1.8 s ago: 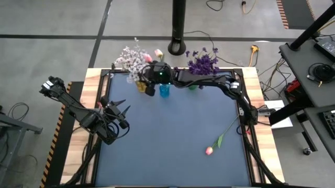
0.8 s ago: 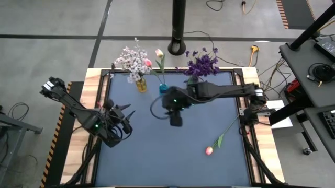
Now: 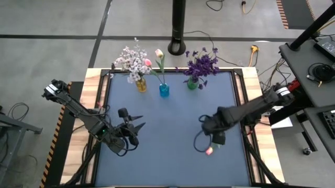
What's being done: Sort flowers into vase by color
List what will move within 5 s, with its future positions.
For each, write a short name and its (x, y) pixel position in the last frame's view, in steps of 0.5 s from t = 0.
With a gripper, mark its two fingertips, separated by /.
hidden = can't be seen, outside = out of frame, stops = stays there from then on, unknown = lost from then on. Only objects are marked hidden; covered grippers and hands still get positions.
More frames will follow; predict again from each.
pink tulip: (220, 137) (220, 137) (221, 138) (211, 131) (194, 118) (177, 106) (172, 97) (170, 89) (169, 81) stops
robot's right gripper: (217, 133)/(218, 125) (219, 140)/(218, 133) (221, 142)/(220, 135) (220, 141)/(220, 139) (204, 136)/(204, 135) (176, 111)/(176, 110) (168, 83)/(168, 83) (167, 77)/(167, 77) (168, 78)/(168, 78) (168, 78)/(168, 78) (165, 79)/(165, 79)

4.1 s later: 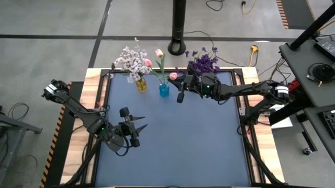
robot's left gripper: (145, 118)/(147, 124) (145, 118)/(147, 124) (145, 118)/(147, 124) (145, 118)/(147, 124) (145, 118)/(147, 124) (145, 117)/(147, 123) (148, 128)/(148, 134) (136, 143)/(133, 150) (137, 149)/(133, 155) (137, 133)/(132, 137) (134, 131)/(130, 135)
robot's right gripper: (168, 78)/(168, 78) (167, 78)/(167, 78) (165, 78)/(165, 78) (166, 79)/(168, 74) (170, 78)/(174, 70) (173, 77)/(177, 67) (177, 92)/(179, 79) (206, 127)/(203, 114) (213, 145)/(209, 134) (200, 122)/(199, 111) (212, 121)/(210, 110)

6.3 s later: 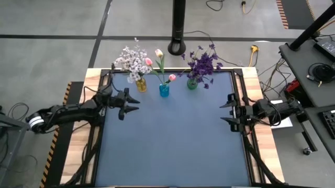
pink tulip: (169, 81) (169, 81) (169, 81) (169, 81) (169, 81) (169, 81) (169, 82) (172, 92) (174, 107) stops
pink tulip: (154, 73) (154, 73) (154, 73) (158, 70) (162, 67) (164, 67) (166, 71) (167, 87) (158, 95) stops
pale pink tulip: (161, 66) (161, 66) (161, 66) (164, 66) (166, 66) (167, 66) (168, 70) (168, 91) (165, 100) stops
blue glass vase: (164, 90) (164, 90) (164, 90) (164, 90) (164, 90) (164, 90) (163, 94) (156, 116) (151, 130) stops
yellow glass vase: (141, 85) (141, 85) (141, 85) (142, 85) (143, 85) (143, 85) (142, 86) (140, 90) (135, 93) stops
white flower bunch: (133, 64) (133, 64) (133, 64) (137, 62) (141, 59) (140, 63) (135, 69) (118, 84) (109, 108) (108, 112) (108, 112)
robot's left gripper: (140, 103)/(139, 108) (141, 102)/(140, 107) (143, 100)/(142, 105) (147, 94)/(147, 99) (161, 75)/(160, 80) (188, 33)/(188, 39) (177, 26)/(181, 30) (180, 54)/(183, 58) (183, 51)/(186, 55) (190, 41)/(193, 45) (192, 27)/(196, 31)

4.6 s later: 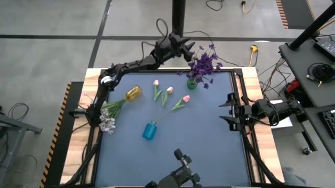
green glass vase: (193, 83) (193, 83) (193, 83) (193, 83) (193, 83) (193, 84) (195, 94) (196, 98) stops
purple flower bunch: (202, 67) (202, 67) (202, 67) (202, 67) (202, 67) (206, 75) (211, 119) (212, 136) stops
robot's left gripper: (191, 38)/(195, 42) (191, 19)/(195, 23) (190, 6)/(194, 10) (193, 13)/(197, 17) (198, 25)/(201, 29) (205, 68)/(207, 73) (209, 83)/(209, 90) (176, 133)/(168, 137) (141, 151)/(132, 150) (132, 155)/(124, 154) (159, 161)/(152, 160)

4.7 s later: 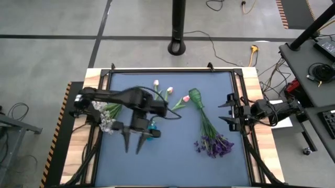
robot's left gripper: (136, 155)/(127, 154) (172, 164)/(166, 162) (164, 150)/(157, 150) (134, 146)/(125, 146) (122, 148)/(113, 148) (178, 101)/(178, 104) (170, 97)/(169, 102) (147, 108)/(144, 114) (144, 105)/(140, 111) (134, 105)/(131, 112) (133, 104)/(130, 112)
robot's right gripper: (216, 118)/(216, 109) (216, 118)/(216, 109) (213, 107)/(213, 101) (212, 103)/(216, 98) (210, 101)/(214, 96) (211, 102)/(215, 96) (211, 101)/(215, 95) (209, 100)/(213, 95) (204, 104)/(209, 99) (201, 100)/(206, 96) (198, 103)/(206, 98)

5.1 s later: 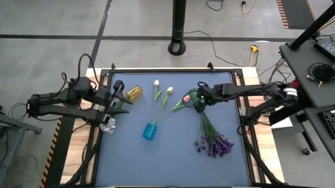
purple flower bunch: (212, 136) (212, 136) (212, 136) (212, 136) (213, 135) (216, 133) (218, 132) stops
robot's left gripper: (133, 105)/(130, 112) (134, 106)/(130, 113) (134, 106)/(131, 113) (134, 106)/(131, 113) (134, 106)/(131, 113) (134, 106)/(131, 113) (134, 106)/(131, 113) (148, 111)/(145, 117) (152, 111)/(149, 118) stops
robot's right gripper: (198, 104)/(205, 99) (195, 105)/(202, 99) (196, 106)/(202, 101) (197, 106)/(201, 102) (200, 105)/(203, 102) (199, 104)/(202, 100) (194, 105)/(199, 100) (204, 109)/(211, 103) (206, 121)/(213, 116) (204, 123)/(209, 117) (204, 121)/(206, 119)

